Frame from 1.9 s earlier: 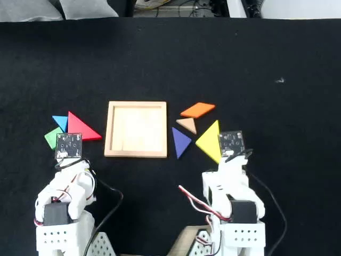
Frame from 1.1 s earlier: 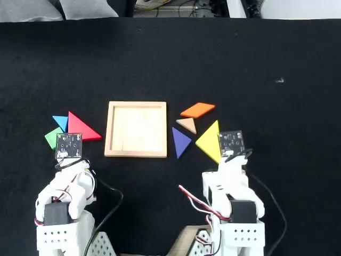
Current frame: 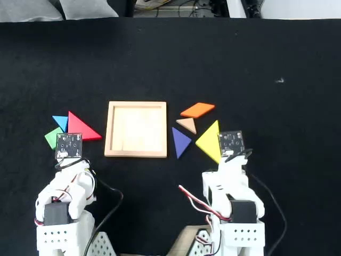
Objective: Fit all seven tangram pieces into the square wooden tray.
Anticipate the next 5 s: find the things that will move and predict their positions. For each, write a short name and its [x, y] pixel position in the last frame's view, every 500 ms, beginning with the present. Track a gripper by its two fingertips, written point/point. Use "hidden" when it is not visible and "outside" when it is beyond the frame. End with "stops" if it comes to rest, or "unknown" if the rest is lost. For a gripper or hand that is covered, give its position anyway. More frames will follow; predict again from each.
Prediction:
left gripper: [76, 170]/[79, 170] [76, 170]/[79, 170] [76, 170]/[79, 170] [77, 148]/[80, 148] [79, 105]/[82, 105] [75, 104]/[78, 104] [67, 105]/[70, 105] [67, 107]/[70, 106] [72, 108]/[75, 108] [80, 111]/[86, 110] [88, 126]/[101, 124]
right gripper: [217, 170]/[220, 170] [217, 170]/[220, 170] [217, 170]/[220, 170] [216, 158]/[220, 157] [214, 132]/[218, 131] [220, 110]/[223, 110] [222, 100]/[226, 100] [224, 100]/[228, 100] [227, 101]/[231, 100] [222, 94]/[228, 93] [219, 116]/[229, 114]

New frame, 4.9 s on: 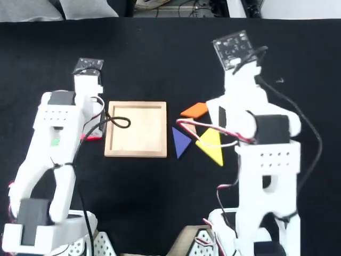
large yellow triangle: [212, 143] [212, 143] [212, 143] [212, 143] [212, 143] [212, 143] [213, 142] [211, 140] [207, 136] [199, 133] [184, 131]
left gripper: [88, 125]/[99, 124] [90, 130]/[108, 126] [79, 129]/[97, 123] [70, 129]/[88, 119] [70, 129]/[88, 119] [70, 129]/[88, 119] [71, 129]/[90, 120] [72, 129]/[90, 120] [72, 129]/[90, 120] [70, 129]/[88, 120] [66, 129]/[84, 119]
right gripper: [220, 112]/[228, 110] [219, 134]/[234, 130] [207, 138]/[226, 133] [197, 142]/[219, 135] [198, 143]/[220, 137] [199, 143]/[220, 138] [201, 142]/[220, 139] [199, 141]/[218, 136] [196, 139]/[213, 131] [187, 138]/[205, 128] [171, 135]/[190, 127]

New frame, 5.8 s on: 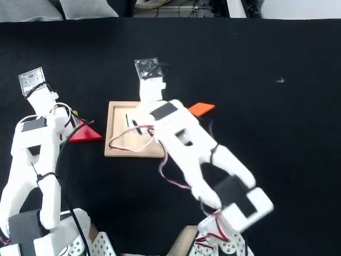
large yellow triangle: [159, 128] [155, 127] [155, 128] [155, 130] [155, 130] [155, 130] [154, 130] [153, 130] [152, 131] stops
right gripper: [145, 131]/[166, 126] [142, 129]/[163, 126] [142, 130]/[163, 127] [142, 130]/[164, 127] [151, 127]/[171, 123] [160, 124]/[178, 118] [164, 121]/[181, 113] [151, 119]/[169, 109] [144, 123]/[163, 111] [159, 125]/[178, 115] [184, 123]/[204, 116]

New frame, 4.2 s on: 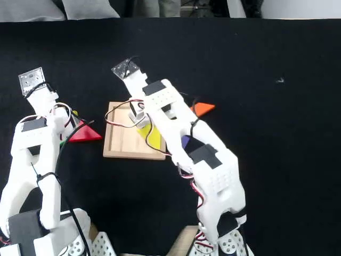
green square: [55, 138] [55, 138] [55, 138] hidden hidden hidden [55, 138] [55, 138] [53, 139] [48, 140] [47, 140]
left gripper: [61, 129]/[76, 117] [61, 129]/[76, 116] [63, 133]/[77, 119] [68, 147]/[84, 127] [72, 144]/[86, 114] [69, 145]/[85, 120] [68, 142]/[86, 119] [67, 142]/[85, 119] [68, 143]/[86, 120] [70, 145]/[88, 123] [72, 146]/[88, 123]
right gripper: [143, 126]/[163, 114] [169, 124]/[189, 115] [192, 122]/[213, 118] [205, 123]/[227, 123] [204, 124]/[225, 124] stops

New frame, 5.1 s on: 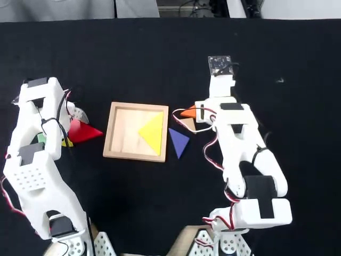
large red triangle: [80, 130] [80, 130] [80, 130] [80, 128] [81, 130] [90, 123] [103, 116] [121, 124] [135, 137] [139, 141] [139, 143]
left gripper: [72, 146]/[88, 123] [72, 147]/[88, 123] [70, 150]/[87, 121] [72, 145]/[87, 120] [73, 146]/[88, 123] [79, 130]/[101, 122] [91, 113]/[114, 126] [117, 115]/[122, 138] [133, 125]/[132, 149] [137, 129]/[135, 153] [132, 123]/[131, 148]
right gripper: [202, 123]/[224, 122] [202, 123]/[224, 122] [202, 123]/[224, 122] [202, 123]/[224, 122] [202, 123]/[224, 122] [202, 123]/[224, 122] [203, 123]/[224, 122] [223, 117]/[244, 121] [227, 115]/[247, 121] stops

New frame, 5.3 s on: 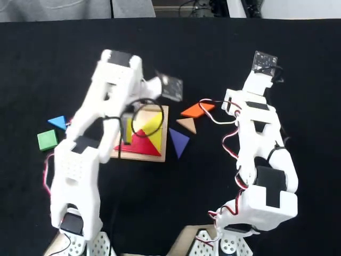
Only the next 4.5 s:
large yellow triangle: [153, 133] [153, 133] [153, 133] [153, 133] [153, 133] [155, 132] [157, 131] [159, 130] stops
square wooden tray: [136, 132] [136, 132] [136, 132] [136, 132] [136, 132] [138, 132] [141, 133] [143, 133] stops
left gripper: [128, 118]/[127, 144] [106, 111]/[126, 127] [80, 122]/[112, 117] [72, 130]/[99, 121] [72, 131]/[89, 124] [79, 135]/[92, 131] [90, 141]/[101, 139] [101, 147]/[111, 147] [91, 138]/[102, 134] [76, 127]/[90, 117]
right gripper: [227, 115]/[247, 121] [221, 116]/[242, 120] [193, 136]/[213, 132] [169, 145]/[188, 136] [160, 146]/[177, 134] [161, 145]/[178, 133] [167, 142]/[184, 131] [172, 138]/[190, 129] [174, 124]/[192, 117] [174, 111]/[191, 105]

